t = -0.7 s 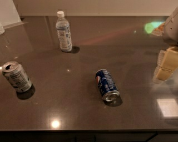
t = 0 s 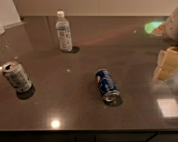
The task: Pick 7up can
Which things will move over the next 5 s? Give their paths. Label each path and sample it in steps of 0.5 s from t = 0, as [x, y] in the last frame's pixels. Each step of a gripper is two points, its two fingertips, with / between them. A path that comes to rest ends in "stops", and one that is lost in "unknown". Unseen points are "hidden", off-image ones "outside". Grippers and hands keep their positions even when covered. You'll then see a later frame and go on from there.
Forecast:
robot gripper with yellow fingers: [157, 82]/[152, 33] [139, 84]/[135, 37] [121, 86]/[118, 40] [102, 87]/[100, 42] [81, 84]/[81, 40] [61, 84]/[65, 40] [47, 89]/[54, 45] [36, 93]/[45, 49] [28, 95]/[38, 52] [20, 95]/[32, 55] [14, 93]/[27, 56]

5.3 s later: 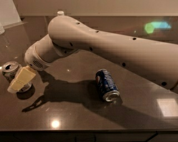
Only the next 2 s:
silver 7up can: [17, 77] [18, 75] [20, 71] [19, 62] [19, 45]
robot gripper with yellow fingers: [10, 91]/[25, 56] [9, 83]/[21, 56] [12, 74]/[18, 59] [11, 64]/[17, 48] [10, 45]/[17, 29]

